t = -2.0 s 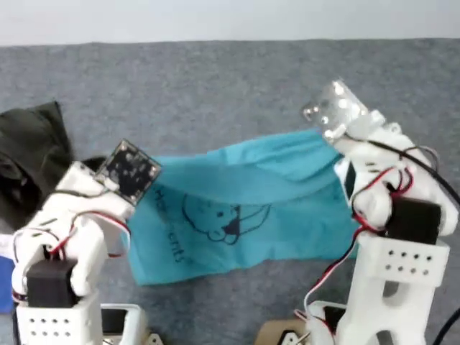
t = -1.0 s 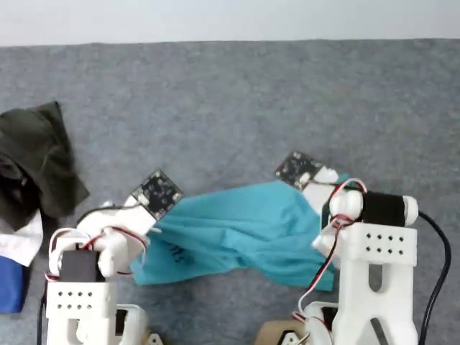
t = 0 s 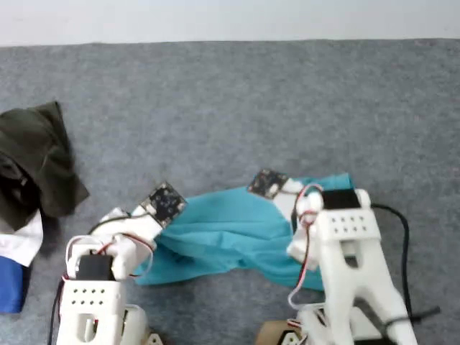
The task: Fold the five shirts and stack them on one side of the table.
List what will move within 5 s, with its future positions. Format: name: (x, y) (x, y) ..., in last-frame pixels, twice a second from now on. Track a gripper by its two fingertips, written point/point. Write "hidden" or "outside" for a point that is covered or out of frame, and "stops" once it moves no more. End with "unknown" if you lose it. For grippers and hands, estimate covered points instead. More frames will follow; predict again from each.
teal printed T-shirt: (246, 233) (249, 228) (246, 228) (244, 227) (242, 226) (240, 224) stops
left gripper: (135, 222)/(139, 225) (137, 218)/(141, 221) (138, 215)/(142, 218) (140, 212)/(144, 215) stops
right gripper: (316, 261)/(310, 265) (313, 215)/(305, 218) (314, 239)/(303, 244) (315, 262)/(300, 269) (316, 265)/(300, 273) (312, 238)/(301, 242) (315, 220)/(299, 225) (318, 212)/(297, 219) (320, 221)/(300, 231) (319, 222)/(300, 231) (316, 235)/(299, 242)

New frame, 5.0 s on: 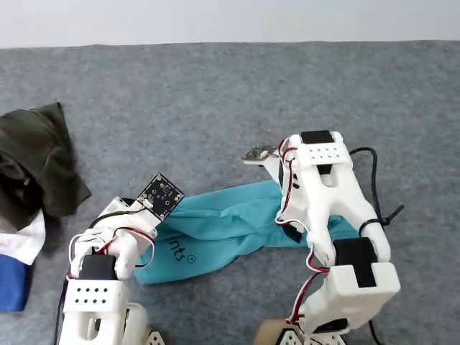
left gripper: (140, 211)/(144, 214) (140, 211)/(144, 214) (140, 211)/(144, 214) (140, 211)/(144, 214) (139, 201)/(144, 203) (137, 207)/(150, 220) (142, 235)/(163, 264) (160, 251)/(172, 288) (168, 258)/(176, 294) (175, 259)/(182, 291) (184, 269)/(188, 295)
right gripper: (316, 235)/(299, 242) (304, 236)/(297, 239) (303, 239)/(297, 241) (310, 211)/(305, 214) (344, 194)/(338, 197) (364, 183)/(359, 186) (363, 183)/(358, 186) (359, 184)/(353, 187) stops

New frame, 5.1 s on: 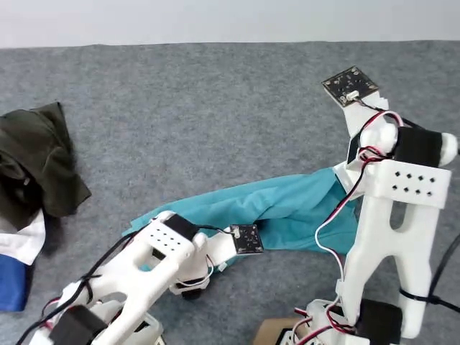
teal printed T-shirt: (244, 225) (247, 222) (250, 220) (253, 217) (251, 223) (249, 228) (249, 228) (249, 228) (244, 213) (236, 187) (228, 162)
left gripper: (185, 272)/(190, 296) (183, 253)/(187, 271) (180, 235)/(184, 247) (178, 217)/(181, 222) (179, 242)/(182, 247) (180, 261)/(183, 266) (181, 254)/(184, 259) (181, 247)/(185, 253) (152, 208)/(157, 215) (105, 148)/(111, 157) (57, 88)/(65, 99)
right gripper: (358, 184)/(352, 188) (362, 180)/(356, 184) (365, 175)/(359, 179) (369, 171)/(363, 175) (364, 176)/(358, 180) (360, 180)/(354, 184) (360, 180)/(354, 184) (360, 180)/(354, 184) (374, 162)/(368, 167) (398, 133)/(391, 140) (422, 104)/(414, 112)

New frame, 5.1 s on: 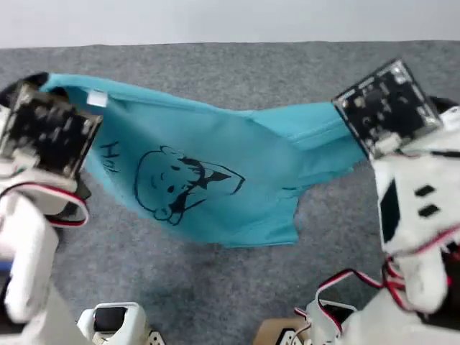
teal printed T-shirt: (226, 157) (236, 164) (246, 172) (245, 211) (238, 238) (235, 219) (234, 195) (234, 170) (231, 144) (233, 139) (233, 153)
left gripper: (47, 76)/(55, 88) (41, 103)/(50, 114) (35, 129)/(44, 140) (19, 177)/(28, 190) (44, 189)/(52, 202) (88, 152)/(95, 162) (108, 115)/(113, 122) (120, 78)/(124, 83) (124, 60)/(128, 65) (124, 61)/(128, 65) (126, 91)/(130, 95)
right gripper: (427, 98)/(419, 106) (439, 105)/(434, 115) (452, 111)/(448, 124) (459, 153)/(457, 169) (458, 143)/(451, 159) (412, 102)/(405, 114) (372, 75)/(367, 83) (354, 39)/(349, 46) (324, 2)/(320, 9) (321, 1)/(316, 6) (318, 11)/(313, 17)

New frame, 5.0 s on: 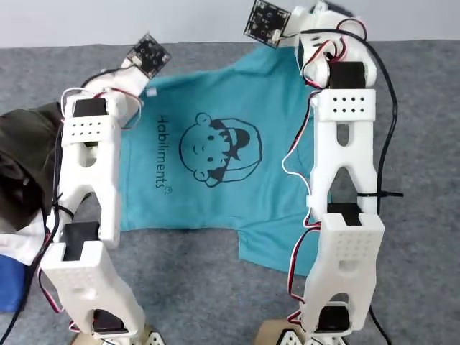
teal printed T-shirt: (233, 153) (237, 180) (238, 194) (237, 199) stops
left gripper: (126, 91)/(130, 95) (135, 154)/(138, 158) (134, 169)/(137, 173) (129, 174)/(137, 179) (117, 186)/(137, 196) (115, 178)/(137, 189) (115, 165)/(137, 175) (180, 177)/(196, 191) (257, 203)/(263, 222) (267, 226)/(273, 247) (267, 233)/(272, 254)
right gripper: (318, 11)/(313, 17) (325, 82)/(320, 87) (330, 147)/(325, 152) (333, 201)/(326, 206) (341, 210)/(331, 216) (341, 207)/(325, 214) (338, 200)/(316, 209) (398, 186)/(379, 196) (459, 198)/(446, 210) (459, 203)/(451, 216) (459, 203)/(451, 216)

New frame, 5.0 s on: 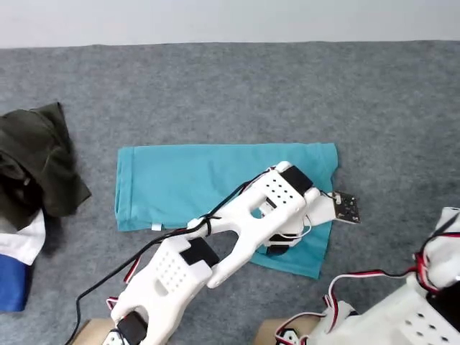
left gripper: (267, 233)/(272, 254) (277, 229)/(280, 234) (280, 218)/(282, 224) (282, 221)/(286, 234) (284, 226)/(289, 241) (283, 231)/(285, 236) (275, 212)/(277, 217) (261, 195)/(264, 200) (249, 180)/(255, 189) (251, 176)/(260, 192) (264, 188)/(273, 206)
right gripper: (459, 203)/(451, 216) (459, 203)/(451, 216) (459, 203)/(451, 216) (459, 203)/(451, 216) (459, 203)/(451, 216) (459, 203)/(451, 216) (459, 203)/(451, 216) outside outside (459, 140)/(458, 151) (459, 140)/(458, 151)

